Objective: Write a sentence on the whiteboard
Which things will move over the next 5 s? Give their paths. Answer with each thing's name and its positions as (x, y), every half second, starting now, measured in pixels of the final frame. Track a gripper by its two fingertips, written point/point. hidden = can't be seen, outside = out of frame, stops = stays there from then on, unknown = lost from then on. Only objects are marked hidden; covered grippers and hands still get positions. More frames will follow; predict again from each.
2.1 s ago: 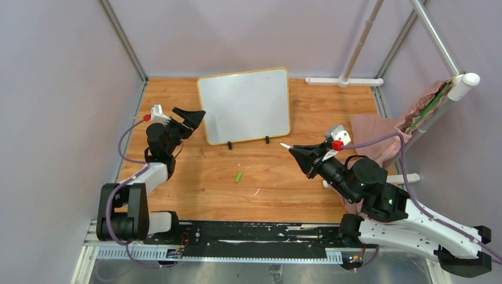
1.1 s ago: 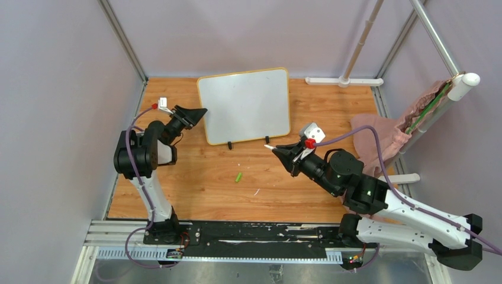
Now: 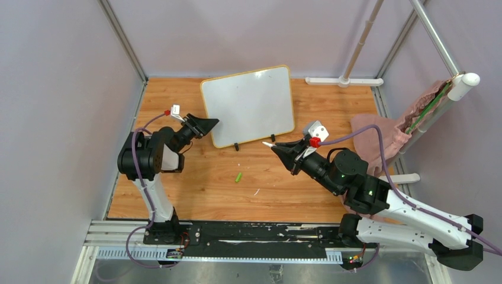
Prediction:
white marker pen: (273, 146) (273, 146) (274, 145) (268, 144) (265, 141) (262, 138) (261, 134) (259, 128) (256, 122) (253, 119) (247, 120)
robot's left gripper: (214, 121)/(218, 119) (195, 118)/(202, 113) (169, 116)/(184, 107) (176, 121)/(187, 109) (191, 111)/(198, 105) (187, 114)/(199, 106) (170, 116)/(185, 103) (194, 121)/(205, 112) (195, 118)/(204, 109) (196, 110)/(204, 104) (197, 115)/(206, 109)
robot's right gripper: (273, 145)/(275, 143) (272, 145)/(274, 143) (274, 144)/(276, 142) (267, 144)/(269, 142) (262, 137)/(264, 136) (257, 137)/(259, 135) (260, 132)/(262, 130) (254, 129)/(257, 127) (254, 120)/(256, 119) (250, 116)/(253, 115) (248, 118)/(250, 116)

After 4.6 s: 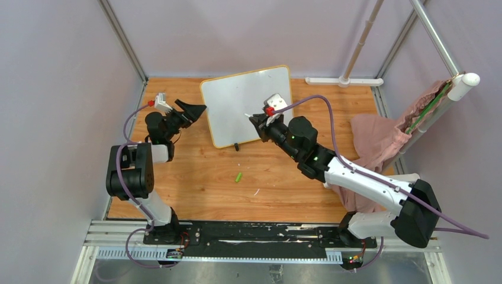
white marker pen: (253, 118) (246, 120) (239, 118) (232, 115) (224, 112) (223, 109) (222, 106) stops
robot's left gripper: (197, 111)/(205, 105) (197, 115)/(206, 109) (203, 113)/(208, 108) (208, 112)/(210, 110) stops
robot's right gripper: (250, 116)/(252, 115) (246, 119)/(247, 117) (229, 112)/(231, 111) (225, 109)/(227, 107) (221, 108)/(223, 107) (218, 106)/(220, 105) (219, 102)/(221, 101) stops

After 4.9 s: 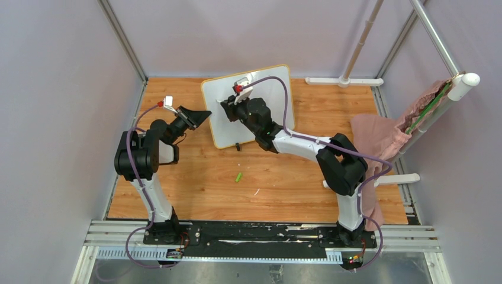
white marker pen: (224, 104) (226, 104) (228, 104) (230, 104) (229, 103) (229, 103) (229, 107) (228, 109) (229, 115) (232, 110) (234, 104)
robot's right gripper: (222, 102)/(224, 101) (225, 107)/(227, 106) (227, 104)/(229, 103) (228, 100)/(230, 99) (228, 98)/(230, 97) (227, 100)/(229, 99) (227, 104)/(229, 103) (227, 106)/(228, 106) (227, 111)/(229, 110) (229, 115)/(231, 114) (232, 102)/(234, 101)

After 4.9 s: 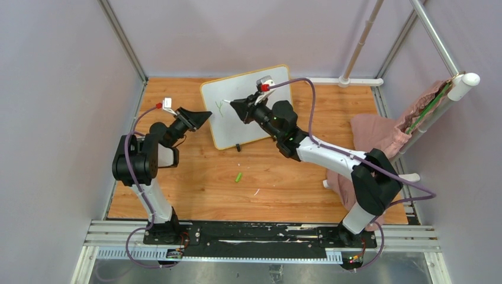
white marker pen: (234, 104) (234, 107) (234, 111) stops
robot's left gripper: (209, 113)/(211, 112) (206, 119)/(210, 119) (209, 121)/(212, 121) stops
robot's right gripper: (231, 102)/(233, 101) (235, 107)/(236, 106) (232, 110)/(234, 109) (232, 111)/(234, 110) (232, 111)/(234, 110) (234, 113)/(235, 112) (232, 109)/(234, 108) (231, 109)/(233, 108) (230, 111)/(232, 110) stops

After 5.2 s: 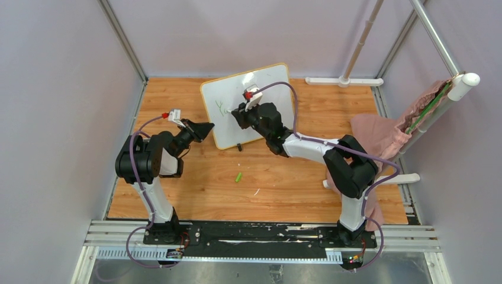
white marker pen: (235, 113) (235, 110) (234, 111) (236, 109) (241, 105) (239, 104) (237, 108) (237, 108) (239, 111) (242, 114) (241, 108)
robot's right gripper: (233, 111)/(235, 110) (234, 107)/(235, 106) (232, 109)/(234, 108) (231, 110)/(233, 109) (240, 102)/(242, 101) (237, 103)/(239, 102) (235, 106)/(236, 105) (235, 107)/(236, 106) (237, 115)/(238, 114) (240, 111)/(241, 110) (239, 105)/(241, 104)

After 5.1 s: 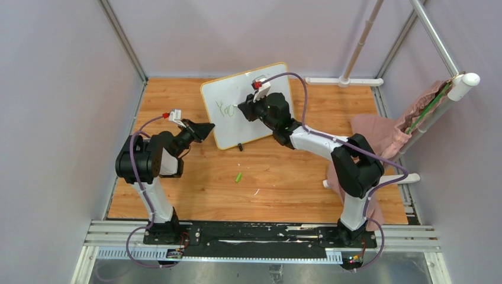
white marker pen: (241, 107) (242, 113) (247, 112) (252, 102) (250, 102) (248, 103) (247, 108) (253, 111) (257, 108) (255, 106) (252, 106)
robot's right gripper: (239, 105)/(241, 104) (241, 111)/(242, 110) (245, 110)/(247, 109) (250, 100)/(252, 99) (248, 99)/(250, 99) (245, 101)/(247, 100) (245, 107)/(247, 106) (253, 107)/(255, 107) (256, 106)/(258, 105) (253, 102)/(255, 101) (250, 104)/(251, 104)

